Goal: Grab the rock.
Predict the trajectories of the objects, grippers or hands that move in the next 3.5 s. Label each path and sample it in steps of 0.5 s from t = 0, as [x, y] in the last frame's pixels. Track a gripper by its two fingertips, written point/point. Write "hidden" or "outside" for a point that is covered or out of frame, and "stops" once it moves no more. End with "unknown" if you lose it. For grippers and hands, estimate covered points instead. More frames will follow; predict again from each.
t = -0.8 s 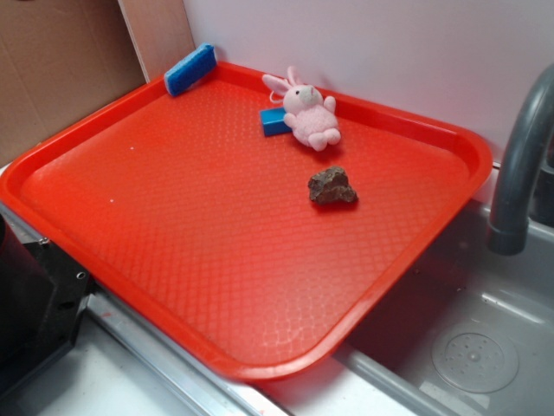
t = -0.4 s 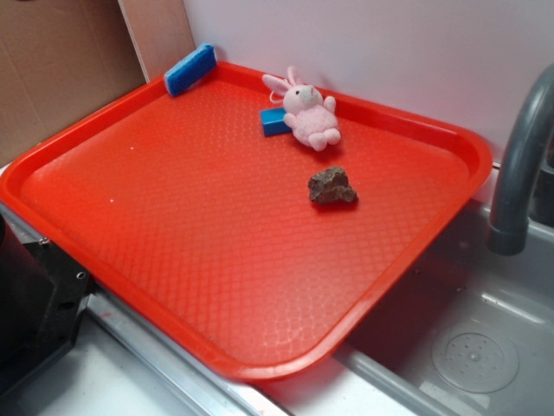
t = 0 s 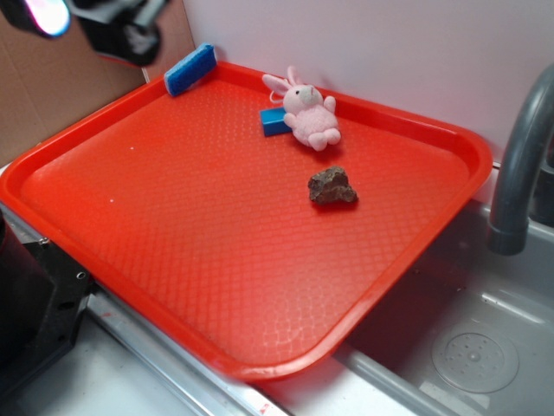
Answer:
brown rock: [332, 186] [332, 186] [332, 186] [332, 186] [333, 187] [282, 155] [196, 103] [112, 74]
robot's right gripper: [78, 54]/[145, 71] [160, 100]/[241, 92] [186, 115]/[268, 109] [268, 152]/[347, 144] [298, 186]/[370, 181] [336, 206]/[392, 208] [237, 129]/[284, 127] [120, 89]/[162, 75]

